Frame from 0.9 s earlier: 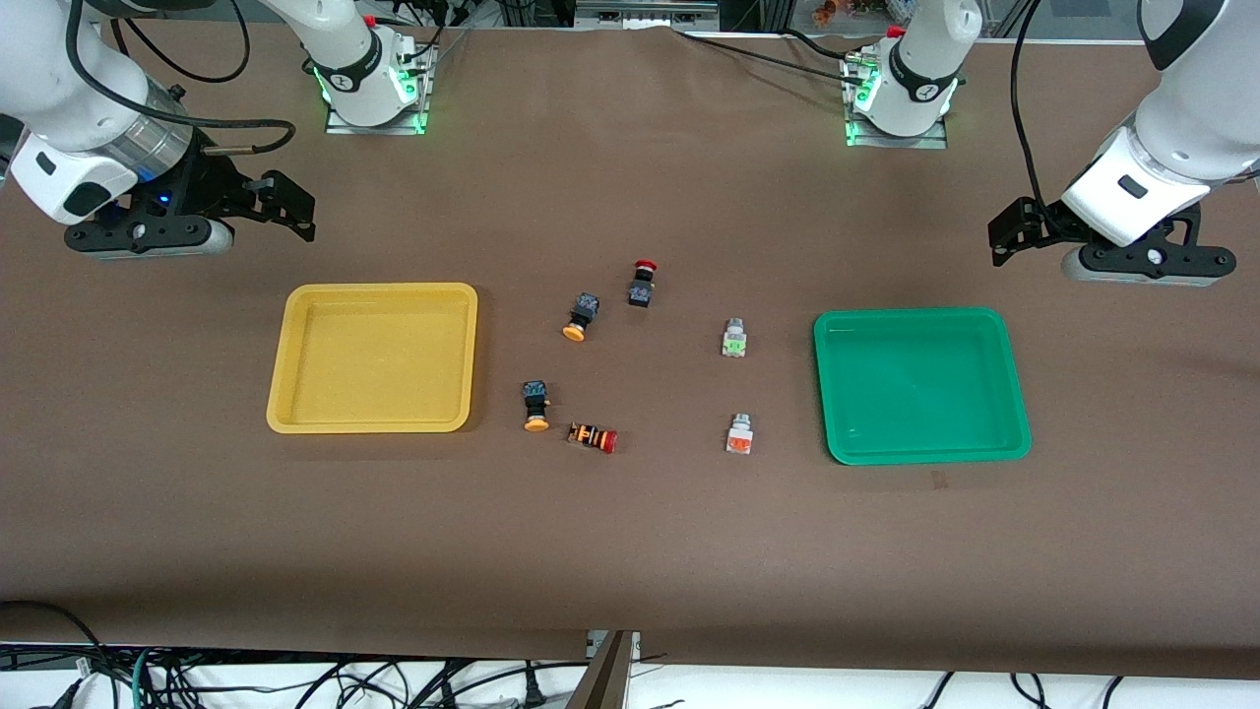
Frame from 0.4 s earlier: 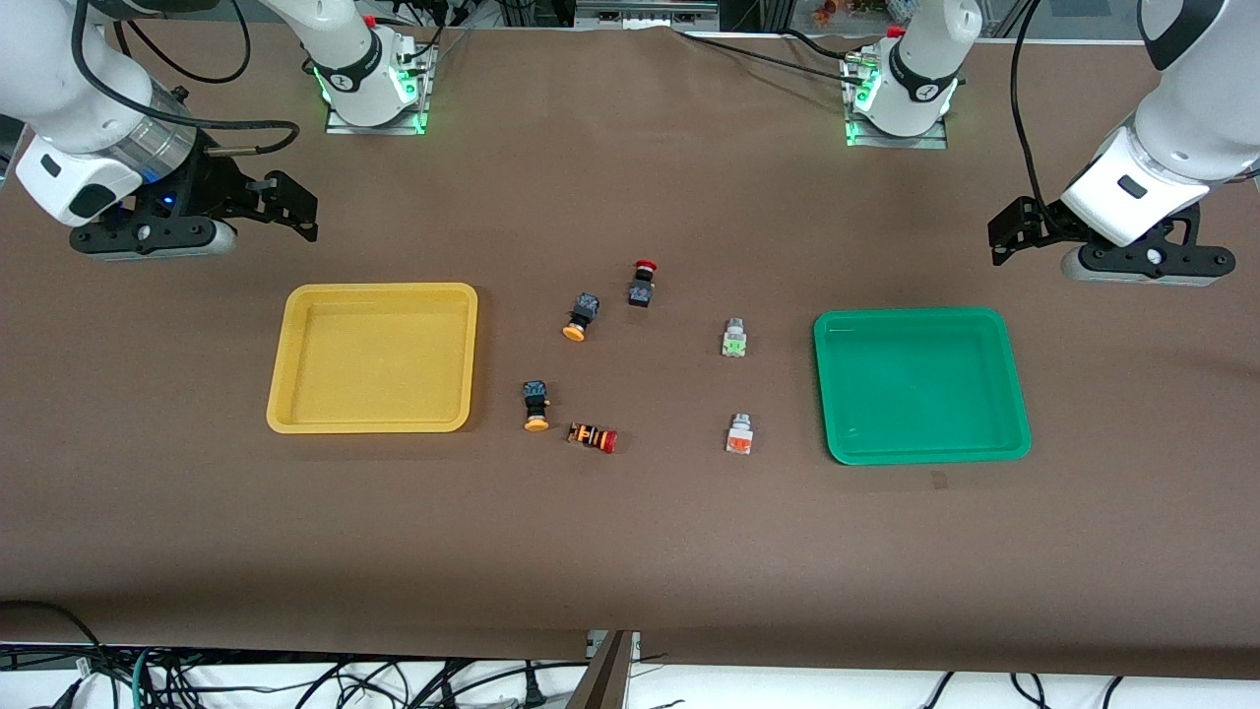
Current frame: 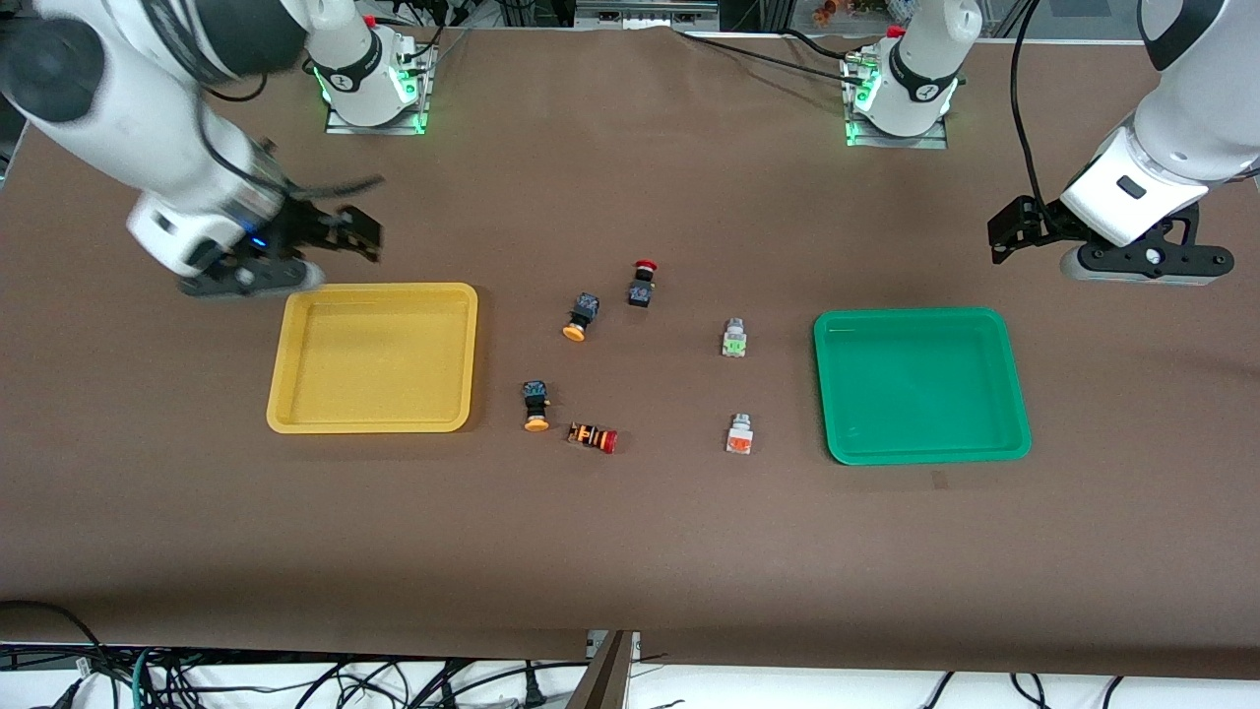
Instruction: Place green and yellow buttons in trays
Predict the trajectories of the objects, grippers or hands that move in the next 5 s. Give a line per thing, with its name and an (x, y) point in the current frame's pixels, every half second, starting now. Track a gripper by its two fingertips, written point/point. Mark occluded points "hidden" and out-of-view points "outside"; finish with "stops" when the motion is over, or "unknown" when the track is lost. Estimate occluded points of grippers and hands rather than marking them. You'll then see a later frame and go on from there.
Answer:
black button with yellow cap: (535, 406) (535, 406) (535, 406) (532, 406) (503, 399) (448, 378) (393, 357) (376, 351) stops
white and orange button: (740, 433) (740, 433) (740, 433) (740, 433) (741, 433) (743, 432) (746, 432) hidden hidden hidden (870, 386)
robot's left gripper: (996, 256)/(1074, 260) (970, 257)/(1044, 263) (826, 316)/(886, 332) (741, 389)/(795, 405) (714, 425)/(766, 442) (714, 428)/(753, 442) (724, 437)/(747, 445) (803, 398)/(829, 406) (884, 391)/(907, 402) (849, 381)/(885, 398) (753, 345)/(805, 356)
robot's right gripper: (304, 263)/(373, 257) (482, 360)/(537, 355) (507, 388)/(557, 381) (522, 394)/(546, 391) (479, 384)/(502, 381) (362, 343)/(386, 339) (353, 339)/(385, 335) (397, 335)/(442, 334) (535, 299)/(578, 310) (567, 304)/(606, 316) (556, 309)/(576, 315)

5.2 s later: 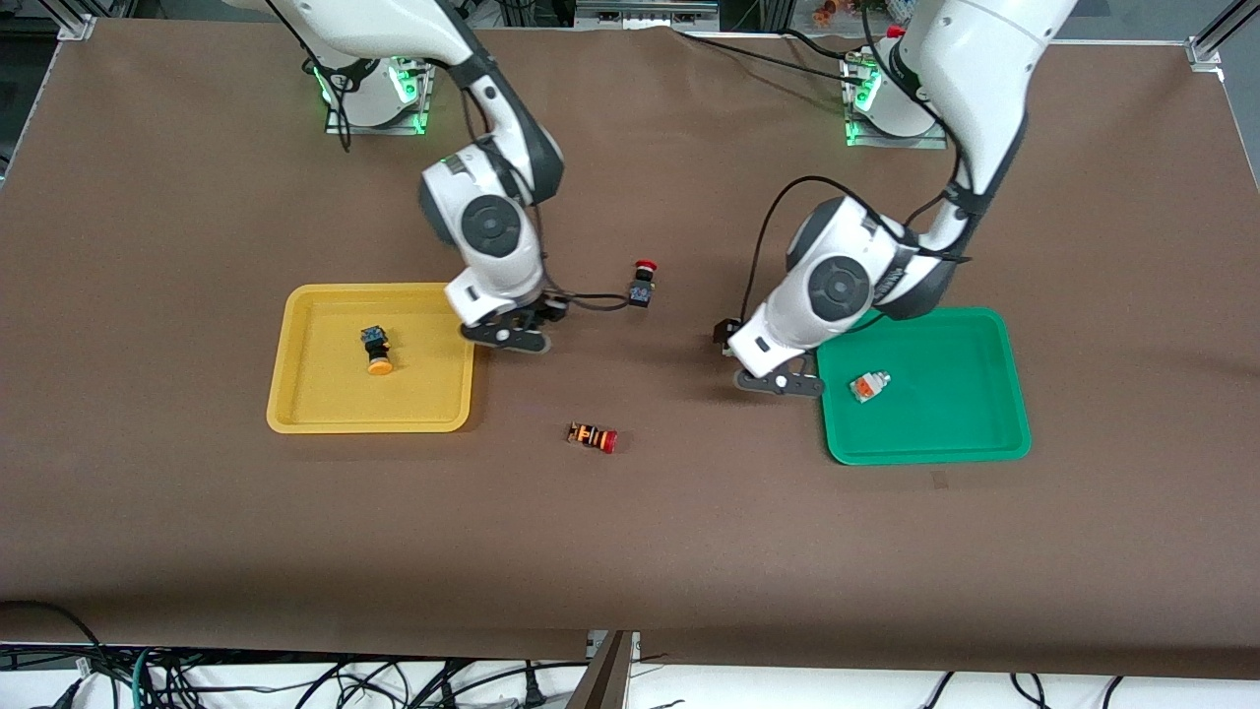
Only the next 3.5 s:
robot's left gripper: (728, 343)/(779, 350) (716, 344)/(760, 351) (726, 355)/(748, 359) (862, 385)/(885, 394) (932, 400)/(952, 413) (911, 385)/(956, 417) (982, 313)/(1051, 345) (1029, 301)/(1103, 312)
robot's right gripper: (519, 316)/(541, 320) (419, 339)/(442, 340) (408, 346)/(450, 349) (379, 325)/(440, 323) (270, 235)/(338, 229) (230, 239)/(303, 235) (233, 255)/(306, 250) (232, 255)/(306, 250)

